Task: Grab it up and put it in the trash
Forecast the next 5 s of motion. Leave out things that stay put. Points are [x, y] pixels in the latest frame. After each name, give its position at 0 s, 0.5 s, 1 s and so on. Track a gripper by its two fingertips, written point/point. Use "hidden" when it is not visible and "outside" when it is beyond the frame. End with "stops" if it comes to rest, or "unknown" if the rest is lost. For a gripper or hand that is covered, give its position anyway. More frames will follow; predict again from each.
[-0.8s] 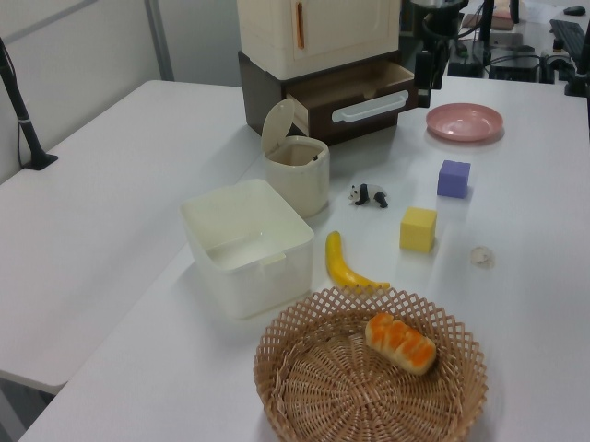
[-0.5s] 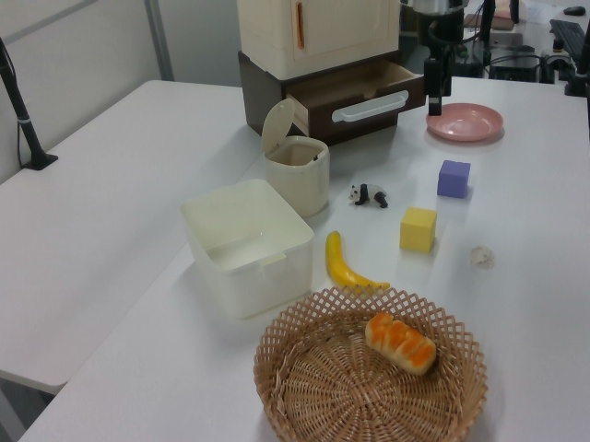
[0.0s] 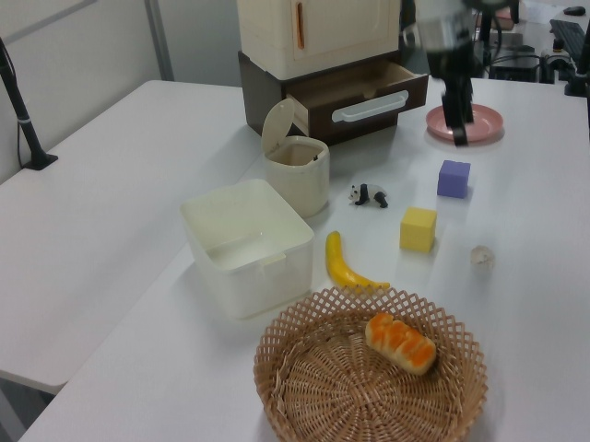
crumpled white paper ball: [482, 257] [482, 257] [483, 257] [481, 255] [450, 226] [373, 160] [314, 122] hidden hidden hidden hidden
gripper: [467, 122]/[460, 142] [490, 203]/[488, 226] [479, 246]/[479, 264] [480, 258]/[481, 265] [447, 236]/[447, 242] [361, 149]/[360, 153] [311, 118]/[308, 122] [301, 105]/[289, 118] [314, 89]/[293, 106] [391, 95]/[369, 112] [422, 106]/[404, 124]

